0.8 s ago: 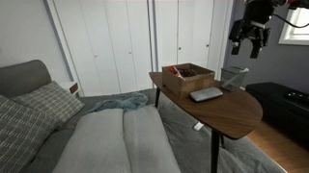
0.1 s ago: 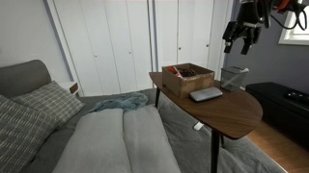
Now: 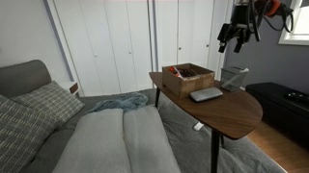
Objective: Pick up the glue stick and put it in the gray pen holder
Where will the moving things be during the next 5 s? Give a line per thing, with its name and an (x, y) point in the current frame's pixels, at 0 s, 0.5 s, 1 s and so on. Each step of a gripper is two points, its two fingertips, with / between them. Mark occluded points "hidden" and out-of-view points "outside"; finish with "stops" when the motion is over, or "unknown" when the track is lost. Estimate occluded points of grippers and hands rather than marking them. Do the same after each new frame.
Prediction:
white glue stick with orange cap: (180, 77) (180, 77) (180, 77) (180, 77) (180, 77) (182, 77) (185, 75) (211, 57) (240, 48) (237, 56) (234, 66)
gripper: (235, 52)/(221, 53) (208, 62)/(199, 64) (207, 62)/(198, 65) (194, 72)/(187, 76) (185, 77)/(181, 79) (181, 78)/(177, 80) (180, 76)/(177, 77) (206, 53)/(203, 54) (238, 41)/(234, 42) (236, 49)/(231, 50) (230, 52)/(225, 53)

